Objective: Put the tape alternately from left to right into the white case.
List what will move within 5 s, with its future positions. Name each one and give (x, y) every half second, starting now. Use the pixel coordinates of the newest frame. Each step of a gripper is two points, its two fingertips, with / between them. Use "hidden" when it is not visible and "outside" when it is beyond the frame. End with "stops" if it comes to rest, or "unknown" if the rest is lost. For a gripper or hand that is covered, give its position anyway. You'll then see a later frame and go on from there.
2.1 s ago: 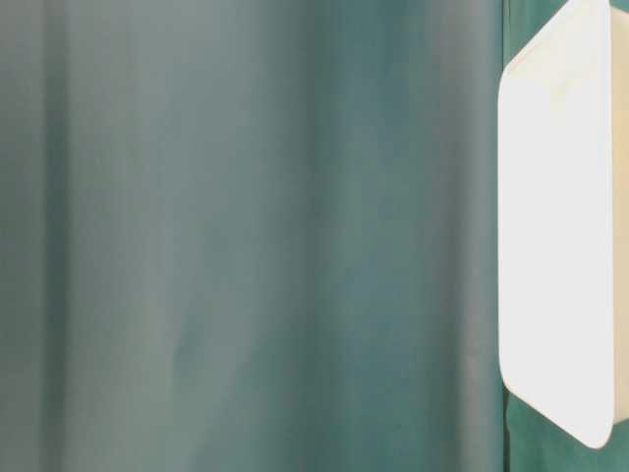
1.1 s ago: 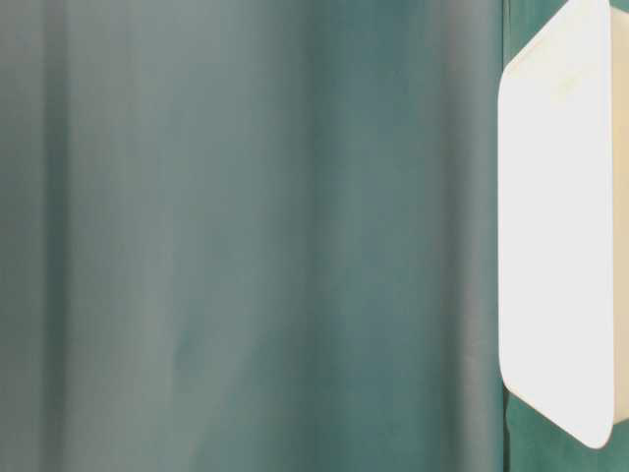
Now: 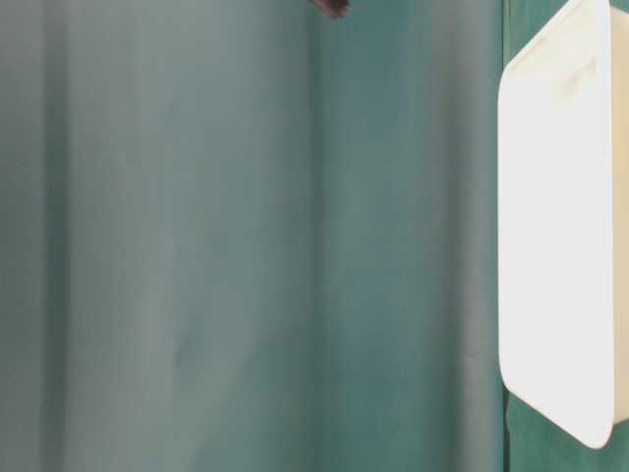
right gripper: (342, 14)/(356, 0) (426, 40)/(449, 4) (442, 46)/(469, 12) (475, 21)/(510, 0) outside outside outside outside outside outside outside

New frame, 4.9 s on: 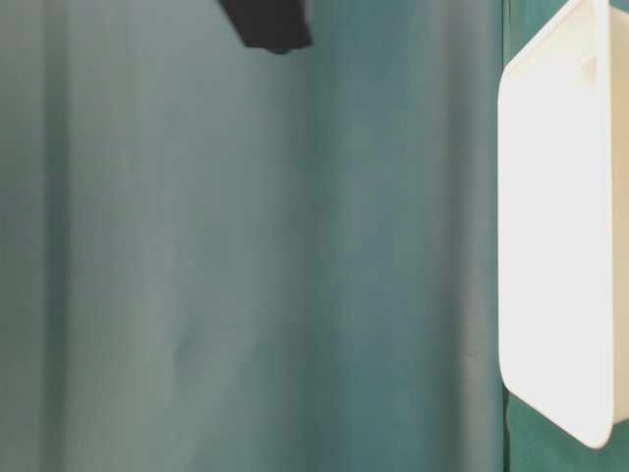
teal tape roll: hidden (619, 65) (548, 101) (510, 109) (502, 122) (526, 125) (550, 128) (565, 130) stops
right gripper: outside (625, 49)/(627, 34) (530, 107)/(537, 103) (497, 113)/(502, 108) (489, 125)/(495, 121) (495, 130)/(501, 126) (501, 135)/(508, 131) (501, 133)/(508, 128) (488, 108)/(502, 98) (476, 66)/(512, 46) (481, 61)/(519, 37)

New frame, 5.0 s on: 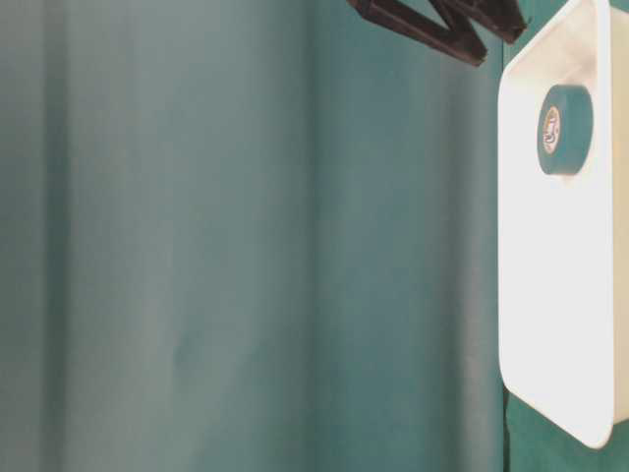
right gripper: (482, 61)/(519, 36) (502, 57)/(538, 36) (504, 56)/(540, 35) (509, 54)/(545, 31) (513, 53)/(549, 30) (522, 52)/(560, 29) stops

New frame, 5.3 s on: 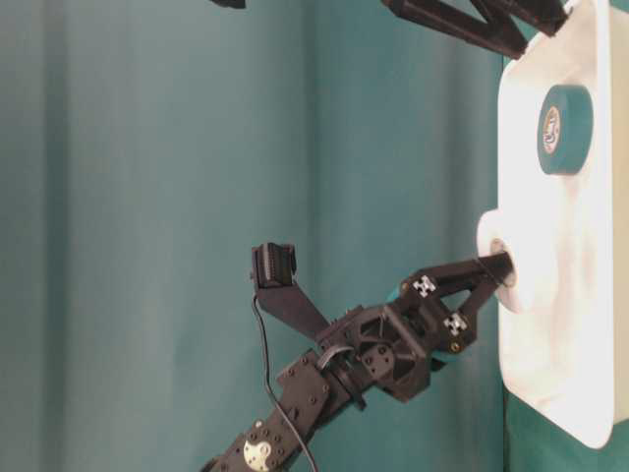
white tape roll: (515, 260) (517, 251) (522, 244) (544, 240) (561, 237) stops
right gripper: (522, 53)/(559, 29) (525, 53)/(564, 29) (528, 52)/(568, 28) (532, 52)/(571, 28) (535, 52)/(573, 28) (535, 52)/(573, 28) (535, 52)/(573, 28) (535, 52)/(573, 28) (538, 53)/(576, 28) (558, 57)/(595, 28) (577, 61)/(614, 29)
left gripper: (506, 258)/(511, 264) (503, 249)/(509, 255) (502, 244)/(509, 249) (507, 251)/(513, 255) (508, 257)/(515, 262) (508, 268)/(526, 275) (508, 305)/(560, 318) (545, 356)/(598, 376) (575, 399)/(627, 426) (576, 402)/(627, 431) (578, 405)/(627, 436)

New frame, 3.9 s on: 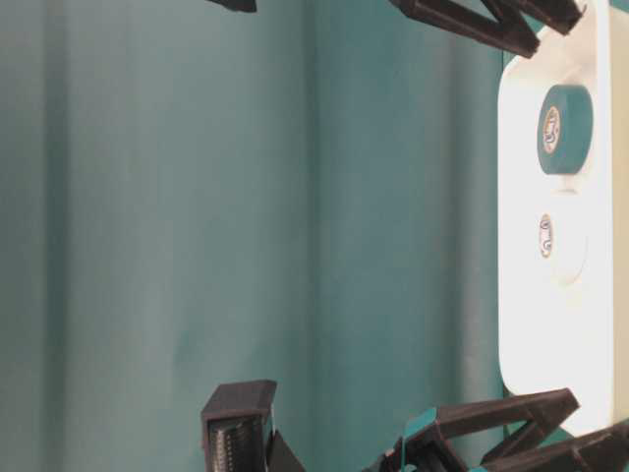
right gripper: (535, 52)/(573, 28) (554, 56)/(592, 28) (574, 60)/(610, 29) (594, 64)/(627, 30) (616, 88)/(627, 54) (627, 111)/(627, 79) (627, 119)/(627, 89) (627, 117)/(627, 97) (611, 121)/(627, 107) (590, 127)/(626, 117) (567, 128)/(619, 123)
left gripper: (575, 398)/(627, 425) (576, 401)/(627, 430) (578, 404)/(627, 435) (579, 407)/(627, 441) (579, 407)/(627, 441) (579, 407)/(627, 441) (580, 407)/(627, 441) (584, 411)/(627, 447) stops

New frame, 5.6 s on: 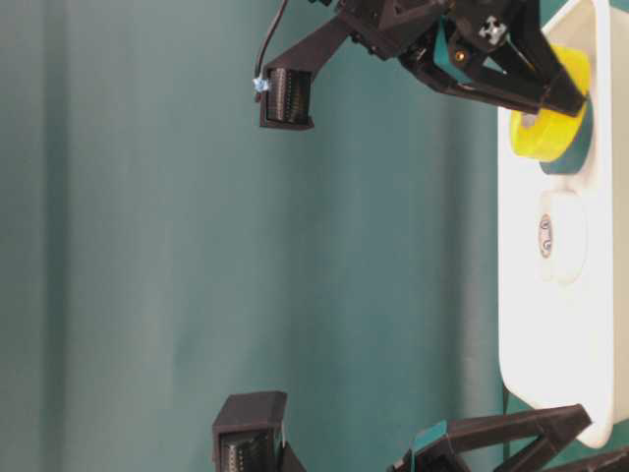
yellow tape roll: (550, 103) (565, 106) (579, 109) (593, 111) stops
right gripper: (537, 108)/(580, 108) (541, 104)/(584, 103) (546, 100)/(588, 98) (550, 96)/(592, 93) (542, 101)/(583, 96) (533, 105)/(575, 99) (546, 105)/(591, 90) (567, 101)/(615, 75) (584, 96)/(627, 62) stops

